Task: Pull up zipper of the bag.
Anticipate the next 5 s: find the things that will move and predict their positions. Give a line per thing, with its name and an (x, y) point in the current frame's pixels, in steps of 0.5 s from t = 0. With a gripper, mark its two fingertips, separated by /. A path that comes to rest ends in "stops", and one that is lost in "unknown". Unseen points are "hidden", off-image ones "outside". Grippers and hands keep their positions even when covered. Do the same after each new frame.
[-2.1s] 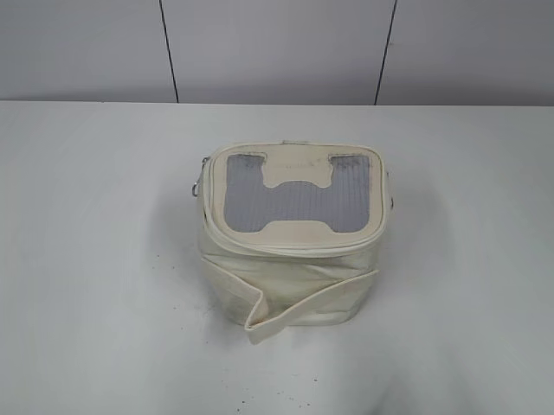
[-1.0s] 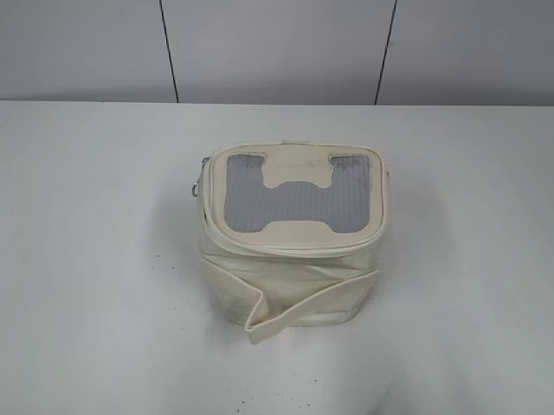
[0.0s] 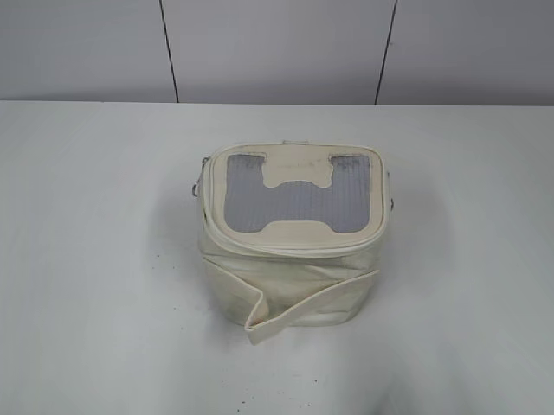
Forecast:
metal ring zipper pull: (198, 180) (198, 180) (198, 180) (198, 180) (198, 180) (193, 176) (189, 174) (189, 174) (190, 174) (190, 174) (190, 182)
robot's left gripper: outside outside (33, 167)/(55, 169) (107, 181)/(124, 188) (125, 171)/(142, 177) (148, 171)/(165, 181) (137, 155)/(162, 183) (160, 154)/(184, 185) (172, 170)/(191, 192) (186, 179)/(186, 179) (176, 195)/(176, 195)
robot's right gripper: outside outside (403, 90)/(424, 70) (275, 114)/(287, 98) (247, 139)/(258, 125) (247, 164)/(253, 156) (249, 162)/(251, 160) (249, 162)/(251, 160) (249, 162)/(251, 160) (249, 161)/(251, 160) (252, 152)/(254, 151)

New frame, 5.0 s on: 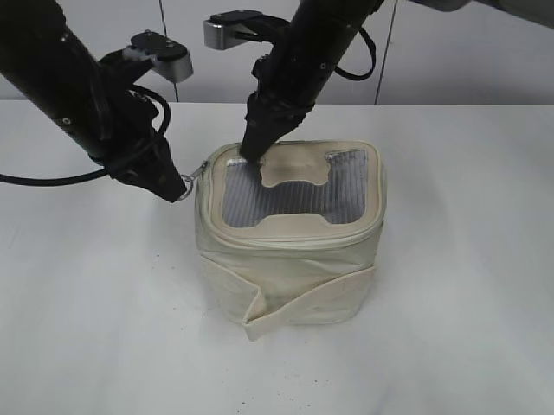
metal ring zipper pull: (190, 182) (193, 235) (309, 275) (304, 275) (303, 275) (303, 278) stops
robot's left gripper: (176, 195)/(176, 195) (176, 249)/(176, 249) (304, 299)/(304, 299) (296, 308)/(296, 308) (238, 238)/(266, 284) (201, 102)/(238, 130) (257, 95)/(289, 118) (309, 125)/(336, 146) (319, 149)/(345, 168) (319, 151)/(345, 170) (322, 154)/(343, 169)
robot's right gripper: (252, 152)/(254, 151) (253, 152)/(254, 151) (253, 152)/(255, 151) (253, 151)/(255, 150) (248, 147)/(272, 134) (297, 94)/(327, 79) (367, 120)/(402, 102) (390, 170)/(428, 150) (403, 190)/(444, 172) (386, 166)/(429, 152) (385, 165)/(428, 151)

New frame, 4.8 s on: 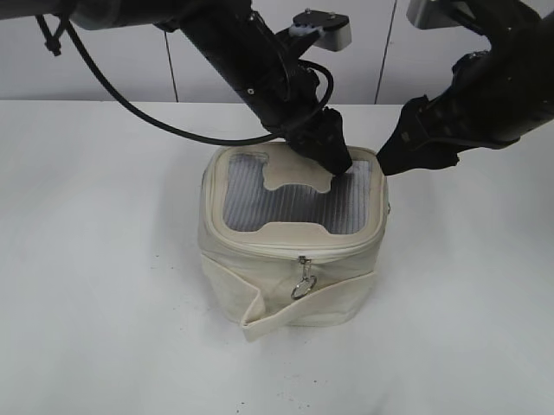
robot's left gripper: (322, 153)/(344, 169) (322, 154)/(343, 169) (322, 154)/(343, 169) (326, 156)/(339, 165) (328, 162)/(331, 164) stops
robot's right gripper: (385, 165)/(428, 151) (385, 165)/(428, 151) (385, 165)/(428, 151) (376, 150)/(419, 140) (434, 171)/(478, 167) (411, 219)/(445, 206) (399, 220)/(424, 205) (378, 216)/(399, 203) (382, 198)/(382, 198) (400, 214)/(400, 214) (379, 224)/(398, 210)

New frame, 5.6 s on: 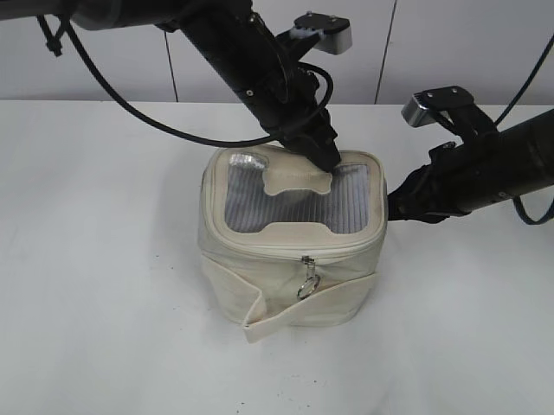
metal ring zipper pull: (308, 280) (308, 281) (307, 284) hidden hidden (278, 284) stops
metal ring zipper pull: hidden (397, 214) (396, 240) (321, 267) (288, 280) (289, 284) stops
robot's left gripper: (329, 164)/(331, 166) (329, 164)/(331, 166) (329, 165)/(332, 166) (329, 165)/(332, 167) (329, 166)/(331, 167) (322, 156)/(331, 163) (267, 97)/(291, 111) outside (15, 19)/(51, 33) outside outside
robot's right gripper: (381, 209)/(382, 209) (403, 221)/(404, 221) (408, 269)/(408, 268) (340, 335)/(341, 334) (249, 312)/(249, 312) (298, 288)/(338, 267) (476, 220)/(527, 205) outside outside stops

